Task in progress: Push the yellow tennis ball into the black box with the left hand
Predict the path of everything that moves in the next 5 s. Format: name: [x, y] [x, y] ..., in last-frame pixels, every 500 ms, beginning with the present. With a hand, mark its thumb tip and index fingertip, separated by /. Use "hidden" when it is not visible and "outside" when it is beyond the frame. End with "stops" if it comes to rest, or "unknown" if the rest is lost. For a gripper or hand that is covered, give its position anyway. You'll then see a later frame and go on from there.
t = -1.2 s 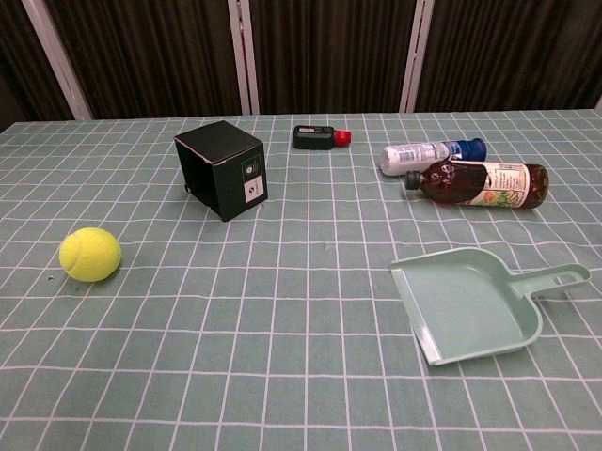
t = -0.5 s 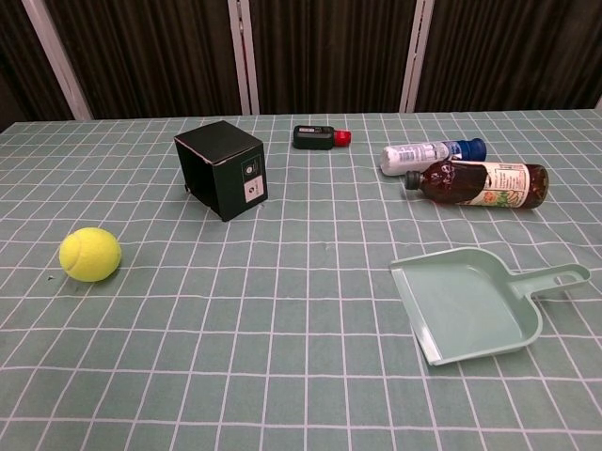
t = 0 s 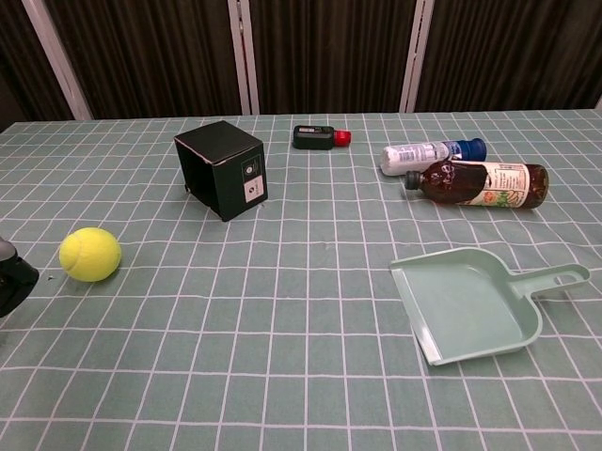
yellow tennis ball: [90, 255] [96, 253] [113, 243] [137, 226] [163, 211] [180, 198] [190, 186] [191, 181] [193, 178] [208, 173] [229, 170]
black box: [221, 169] [221, 169] [221, 169] [221, 169] [221, 169] [221, 169] [221, 169] [221, 168] [221, 167] [228, 163] [239, 159]
five-fingered robot hand: [9, 299]/[2, 315] [46, 292]/[39, 313] [74, 275]/[73, 295] [105, 258]/[109, 277] [133, 239]/[137, 255] [151, 230]/[155, 232] [166, 228]/[170, 210] [165, 230]/[173, 202] [165, 229]/[172, 202] [179, 229]/[198, 189] [203, 238]/[239, 180]

